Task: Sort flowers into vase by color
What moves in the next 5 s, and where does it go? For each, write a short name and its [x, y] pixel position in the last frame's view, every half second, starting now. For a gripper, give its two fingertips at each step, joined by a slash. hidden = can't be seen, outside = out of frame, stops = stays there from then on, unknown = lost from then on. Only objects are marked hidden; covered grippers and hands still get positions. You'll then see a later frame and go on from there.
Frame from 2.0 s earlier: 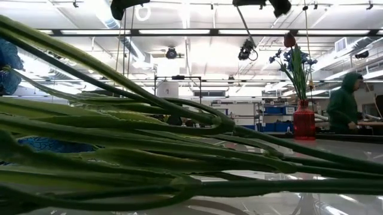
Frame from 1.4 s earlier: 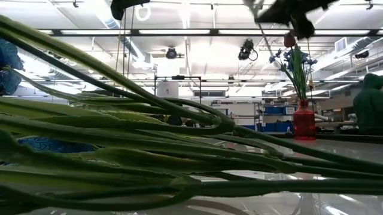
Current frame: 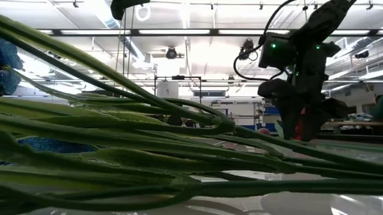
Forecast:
pink tulip: [304, 141] [304, 141] [280, 116] [290, 38] [307, 7] [314, 15] [308, 31] [301, 47] [299, 61] [297, 66] [298, 69]
robot's right gripper: [287, 141]/[302, 146] [280, 146]/[288, 148] [254, 112]/[254, 112] [274, 34]/[274, 34] [316, 12]/[317, 13] [311, 21]/[311, 21] [309, 28]/[309, 29] [299, 39]/[299, 39] [293, 55]/[294, 55] [288, 64]/[292, 64] [291, 63]/[296, 64]

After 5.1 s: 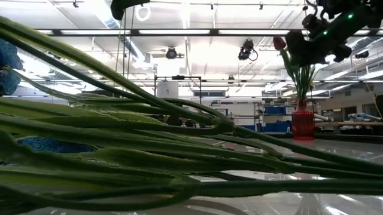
robot's right gripper: [290, 65]/[296, 66] [304, 64]/[316, 67] [298, 37]/[303, 49] [292, 12]/[295, 27] [255, 33]/[261, 44] [203, 46]/[212, 60] [205, 79]/[218, 93] [222, 79]/[231, 96] [210, 38]/[214, 64] outside/[259, 21] outside

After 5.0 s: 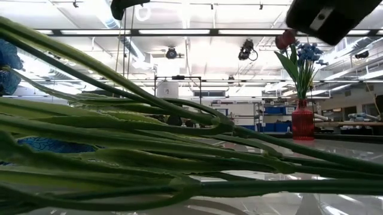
large blue flower bunch with long leaves: [138, 134] [138, 134] [123, 139] [108, 69] [145, 23] [181, 45] [185, 96] [180, 127] [178, 131] [180, 131] [176, 74]
robot's right gripper: outside outside/[291, 96] [343, 207]/[297, 192] [229, 89]/[228, 91] [235, 19]/[235, 21] [242, 30]/[243, 32] [221, 96]/[222, 97] [209, 140]/[215, 143] [183, 122]/[193, 124] [182, 144]/[190, 144] [170, 92]/[170, 92]

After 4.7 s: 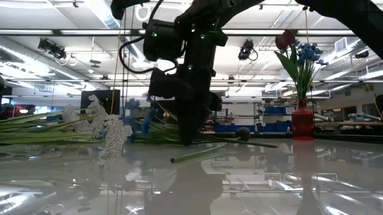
large blue flower bunch with long leaves: [181, 130] [174, 36] [217, 19] [261, 3] [290, 31] [305, 51] [296, 58] [287, 64] [273, 61] [267, 46] [263, 28]
red glass vase: [303, 122] [303, 122] [303, 122] [303, 122] [303, 122] [303, 122] [304, 122] [303, 122] [295, 122] [291, 122] [288, 122]
small blue flower bunch: [306, 71] [306, 71] [306, 71] [306, 71] [306, 71] [307, 71] [308, 71] [308, 71] [301, 71] [297, 71] [293, 71]
grey ball-headed flower with green stem: [215, 147] [201, 146] stops
robot's right gripper: [185, 144]/[187, 144] [177, 51]/[178, 51] [221, 6]/[222, 6] [258, 17]/[259, 17] [290, 50]/[290, 50] [297, 64]/[297, 64] [285, 71]/[285, 71] [279, 77]/[279, 77] [268, 68]/[269, 68] [265, 70]/[265, 70] [260, 55]/[260, 55]

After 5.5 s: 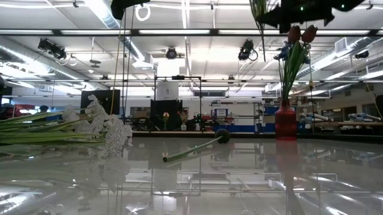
pink tulip: [294, 70] [294, 70] [294, 70] [295, 74] [296, 74] [300, 73] [303, 73] [303, 73] [302, 74] [299, 74] [296, 74]
large blue flower bunch with long leaves: [259, 9] [244, 10] [238, 29] [252, 41] [256, 43] [257, 38] [263, 36] [270, 39] [270, 46] [269, 52] [267, 59]
red glass vase: [285, 122] [285, 122] [285, 122] [285, 122] [285, 122] [291, 122] [294, 122] [294, 122] [293, 122] [290, 122] [287, 122]
red tulip: [289, 70] [289, 70] [289, 70] [292, 72] [293, 72] [297, 72] [300, 71] [300, 71] [299, 71] [297, 72] [294, 72]
robot's right gripper: [255, 20]/[255, 20] [241, 15]/[241, 16] [242, 42]/[243, 42] [257, 56]/[257, 56] [262, 53]/[262, 53] [264, 56]/[265, 55] [270, 46]/[271, 45] [275, 52]/[275, 52] [272, 55]/[273, 55] [272, 62]/[273, 62] [269, 74]/[271, 74]

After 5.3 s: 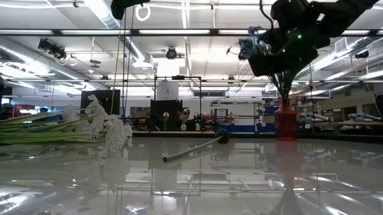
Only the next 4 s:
large blue flower bunch with long leaves: [266, 63] [260, 55] [260, 57] [260, 58] [261, 59] [262, 59] [260, 60] stops
robot's right gripper: [265, 75]/[268, 74] [257, 67]/[263, 66] [263, 67]/[269, 67] [257, 74]/[268, 76] [270, 60]/[280, 66] [270, 75]/[281, 81] [278, 52]/[286, 62] [310, 75]/[314, 82] [278, 104]/[285, 107]

